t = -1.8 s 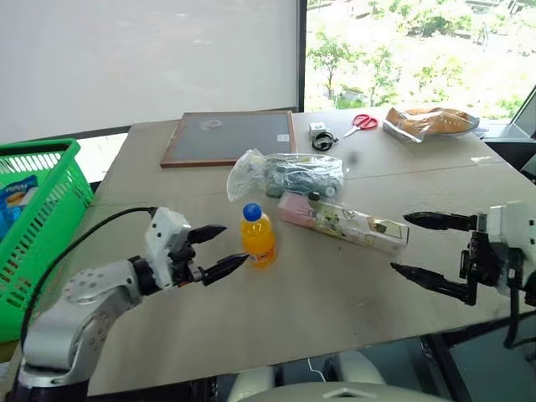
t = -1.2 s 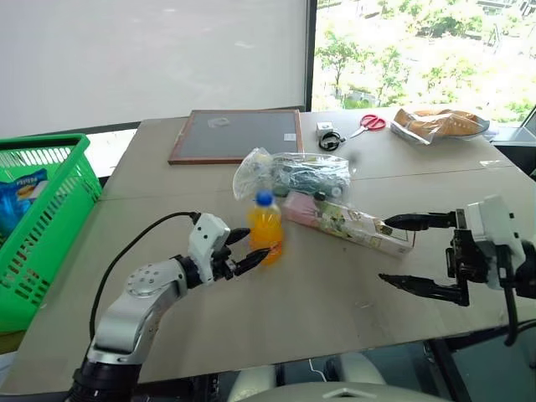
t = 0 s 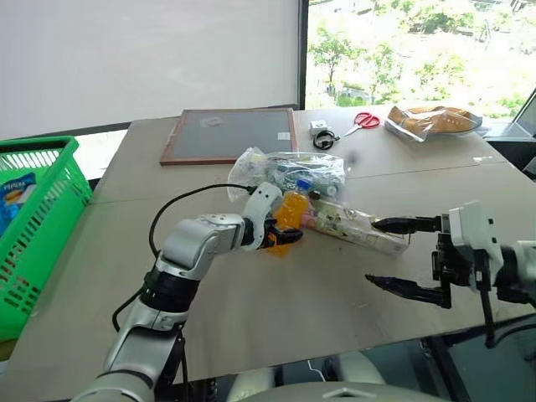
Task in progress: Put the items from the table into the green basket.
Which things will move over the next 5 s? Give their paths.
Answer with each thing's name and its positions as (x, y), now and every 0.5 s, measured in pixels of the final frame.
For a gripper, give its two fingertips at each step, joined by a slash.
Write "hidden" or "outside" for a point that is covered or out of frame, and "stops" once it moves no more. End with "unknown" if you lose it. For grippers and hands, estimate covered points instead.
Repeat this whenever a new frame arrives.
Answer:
orange drink bottle with blue cap: (288, 219) (142, 143) (31, 149) hidden hidden hidden hidden hidden hidden hidden hidden
clear plastic bag of green items: (287, 173) (288, 172) (303, 173) (299, 173) (279, 170) (256, 170) (174, 147) (138, 151) (126, 163) (104, 179) (66, 200)
long pink and white box: (345, 223) (346, 222) (361, 225) (357, 224) (337, 218) (313, 213) (296, 213) (335, 216) (339, 215) (324, 214) (298, 214)
left gripper: (285, 219)/(303, 234) (148, 148)/(173, 158) (32, 134)/(53, 139) (139, 156)/(156, 174) (266, 164)/(271, 187) (277, 165)/(279, 181) (199, 137)/(201, 151) (165, 130)/(173, 142) (238, 163)/(242, 189) (292, 192)/(292, 225) (294, 199)/(297, 228)
right gripper: (371, 224)/(365, 276) (343, 193)/(333, 246) (307, 162)/(297, 218) (321, 167)/(307, 216) (356, 184)/(332, 227) (379, 197)/(349, 237) (369, 181)/(339, 221) (359, 186)/(335, 230) (385, 205)/(360, 247) (412, 226)/(384, 265) (420, 231)/(390, 270)

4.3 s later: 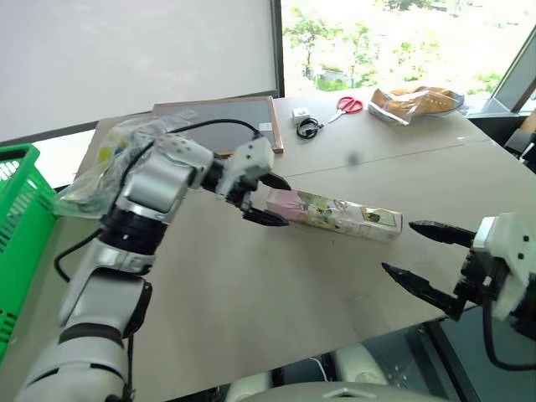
clear plastic bag of green items: (120, 170) (81, 191) (43, 213) (39, 215) (47, 211) (55, 208) (59, 206) (84, 190) (112, 173) (112, 174) (131, 167)
long pink and white box: (334, 214) (309, 214) (283, 214) (279, 212) (283, 211) (288, 207) (208, 148) (50, 101) (1, 172) hidden hidden
left gripper: (291, 189)/(290, 224) (293, 196)/(295, 227) (294, 204)/(300, 230) (292, 203)/(298, 227) (291, 203)/(296, 225) (292, 199)/(297, 218) (205, 141)/(217, 152) (74, 64)/(92, 65) outside outside outside
right gripper: (409, 224)/(382, 264) (417, 229)/(388, 268) (425, 234)/(394, 272) (426, 220)/(401, 258) (433, 196)/(418, 233) (435, 182)/(425, 219) (401, 157)/(387, 199) (333, 116)/(318, 167) (296, 112)/(286, 169) (284, 114)/(276, 173) (272, 115)/(266, 175)

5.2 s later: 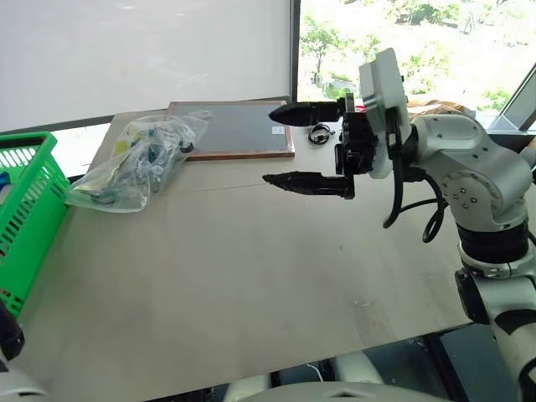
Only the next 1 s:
right gripper: (268, 116)/(262, 177) (319, 140)/(305, 187) (371, 164)/(348, 197)

